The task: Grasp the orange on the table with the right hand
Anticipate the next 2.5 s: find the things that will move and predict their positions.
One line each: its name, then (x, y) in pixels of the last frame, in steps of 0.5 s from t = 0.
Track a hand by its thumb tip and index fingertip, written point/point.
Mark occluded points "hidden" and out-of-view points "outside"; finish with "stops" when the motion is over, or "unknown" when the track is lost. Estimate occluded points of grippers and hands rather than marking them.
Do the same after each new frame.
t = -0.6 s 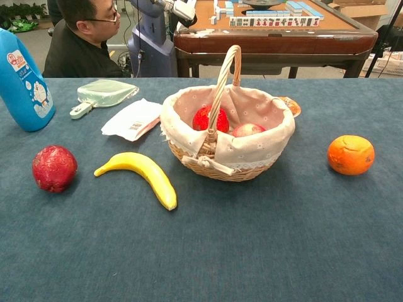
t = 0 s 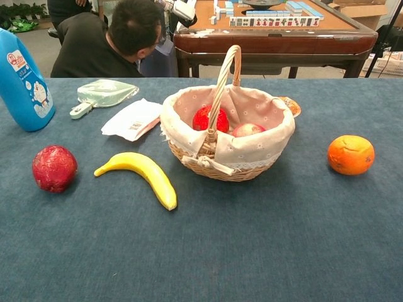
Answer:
orange: (351, 155) (351, 155) (351, 155) (343, 142) (302, 89) (241, 106)
robot hand: outside (402, 160)/(366, 98) (373, 169)/(339, 117) (349, 160)/(326, 126) (309, 111)/(285, 69) (292, 103)/(264, 35)

